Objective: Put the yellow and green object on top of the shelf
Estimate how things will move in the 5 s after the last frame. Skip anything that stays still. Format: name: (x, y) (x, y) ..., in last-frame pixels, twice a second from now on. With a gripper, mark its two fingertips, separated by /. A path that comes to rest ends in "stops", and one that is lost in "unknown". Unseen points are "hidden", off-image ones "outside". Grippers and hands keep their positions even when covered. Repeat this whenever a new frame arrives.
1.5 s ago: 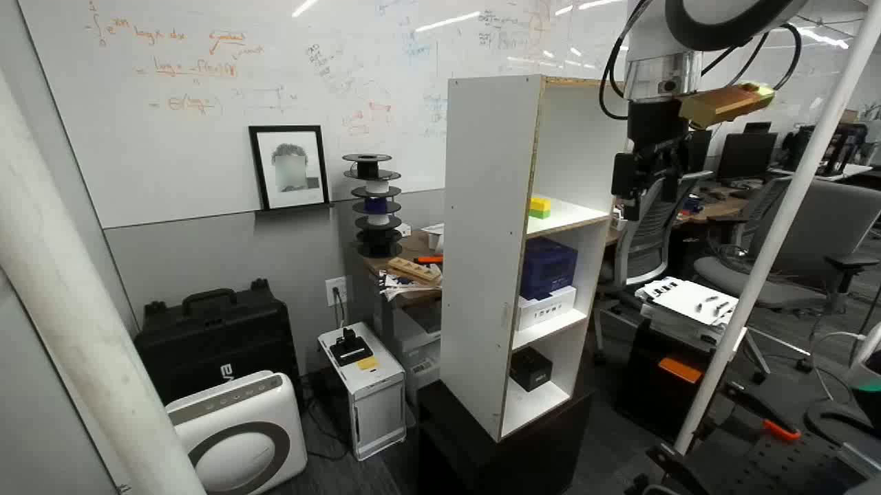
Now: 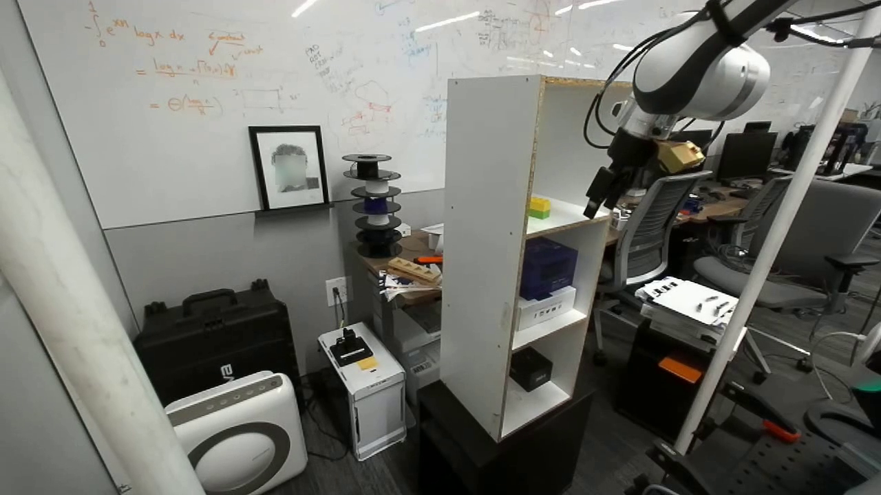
yellow and green block: (537, 208) (537, 208) (537, 208) (543, 209) (573, 219) (600, 166) (621, 34) (598, 46) (576, 58) (557, 67) (557, 67)
gripper: (608, 209)/(590, 218) (572, 213)/(549, 219) (550, 213)/(528, 219) (539, 214)/(529, 216) (576, 226)/(566, 228) (604, 180)/(592, 178) (622, 51)/(608, 42) (591, 55)/(577, 47) (572, 76)/(546, 66) (609, 43)/(562, 28) (723, 83)/(668, 74)

